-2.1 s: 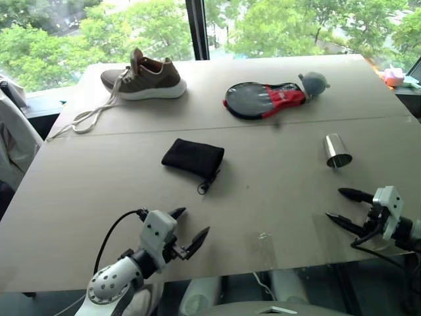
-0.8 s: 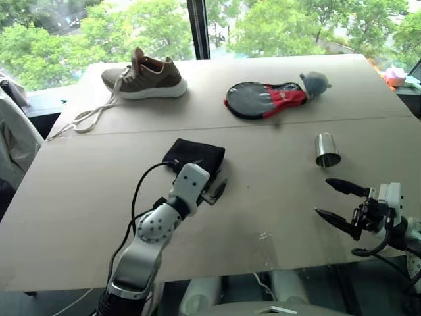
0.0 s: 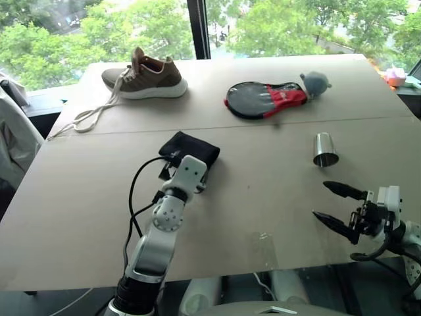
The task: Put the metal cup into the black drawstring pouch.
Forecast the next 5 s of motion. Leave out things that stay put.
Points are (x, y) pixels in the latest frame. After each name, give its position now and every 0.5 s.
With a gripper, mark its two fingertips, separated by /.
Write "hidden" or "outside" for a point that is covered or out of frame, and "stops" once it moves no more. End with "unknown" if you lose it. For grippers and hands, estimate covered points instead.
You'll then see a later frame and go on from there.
black drawstring pouch: (189, 152) (184, 149) (192, 144) (208, 145) (219, 143) (232, 140) (223, 134) (221, 129) (223, 134) (225, 137) (230, 145)
metal cup: (325, 150) (325, 150) (324, 150) (318, 147) (296, 143) (251, 152) (252, 153) (249, 136) hidden hidden hidden
left gripper: (184, 153)/(209, 166) (188, 157)/(194, 160) (191, 149)/(195, 151) (204, 151)/(207, 154) (208, 144)/(212, 148) (225, 144)/(228, 148) (234, 148)/(237, 152) (242, 148)/(245, 152) (247, 148)/(250, 152) (246, 148)/(249, 151) (242, 144)/(246, 148)
right gripper: (323, 182)/(312, 211) (321, 182)/(309, 209) (332, 159)/(309, 179) (343, 142)/(319, 154) (308, 140)/(303, 149) (262, 144)/(260, 153) (259, 144)/(256, 152) (252, 130)/(247, 137) (246, 130)/(243, 136) (246, 133)/(241, 141) (257, 136)/(246, 148)

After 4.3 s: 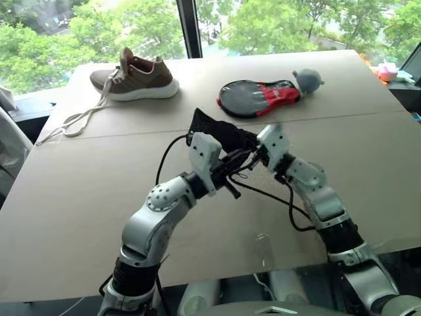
black drawstring pouch: (223, 134) (228, 142) (232, 150) (236, 156) (233, 153) (230, 149) (224, 141) (235, 128) (243, 146) (246, 144) (247, 136)
metal cup: hidden hidden hidden (245, 161) (242, 159) (238, 157) (232, 150) hidden hidden hidden hidden
left gripper: (247, 149)/(251, 152) (244, 146)/(247, 149) (240, 143)/(244, 147) (237, 140)/(240, 144) (238, 140)/(241, 144) (239, 140)/(242, 144) (241, 141)/(244, 144) (249, 145)/(251, 149) (242, 136)/(245, 140) (240, 128)/(243, 132) (240, 120)/(243, 124)
right gripper: (242, 132)/(239, 138) (253, 135)/(244, 145) (263, 138)/(249, 152) (272, 138)/(257, 154) (263, 140)/(253, 152) (255, 142)/(249, 149) (247, 139)/(245, 143) (259, 138)/(255, 142) (254, 143)/(249, 151) (254, 155)/(246, 164) (255, 169)/(245, 178)

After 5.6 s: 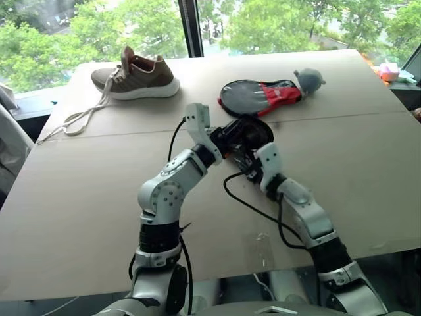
black drawstring pouch: (249, 135) (248, 134) (236, 129) (277, 103) (262, 110) (253, 107) (254, 111) (255, 111) (256, 100) (256, 88) (270, 103)
left gripper: (242, 118)/(245, 122) (241, 118)/(244, 122) (231, 105)/(241, 105) (222, 93)/(245, 102) (253, 52)/(276, 72) (255, 48)/(274, 67) (260, 61)/(268, 70) (261, 68)/(263, 71) (254, 61)/(257, 64) (248, 54)/(251, 57) (247, 27)/(262, 41)
right gripper: (242, 147)/(234, 155) (245, 157)/(241, 161) (302, 123)/(299, 128) (303, 27)/(301, 35) (272, 36)/(270, 43) (260, 30)/(258, 38) (257, 32)/(255, 40) (255, 32)/(253, 40) outside outside outside

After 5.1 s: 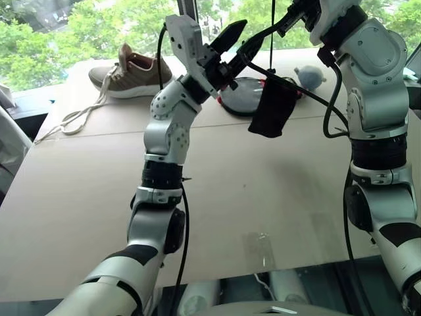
black drawstring pouch: (274, 107) (253, 101) (248, 109) (260, 112) (259, 115) (257, 117) (260, 112) (280, 95) (262, 96) (253, 117) (266, 122)
left gripper: (247, 20)/(264, 37) (268, 54)/(283, 70) (262, 62)/(275, 79) (258, 67)/(268, 83) (258, 76)/(265, 87) (258, 86)/(262, 92) (257, 92)/(263, 99) (253, 99)/(268, 114) (232, 119)/(251, 138) (174, 177)/(190, 194) (167, 188)/(184, 205)
right gripper: outside outside outside outside outside outside outside outside outside (306, 61)/(300, 70) (322, 170)/(312, 188)

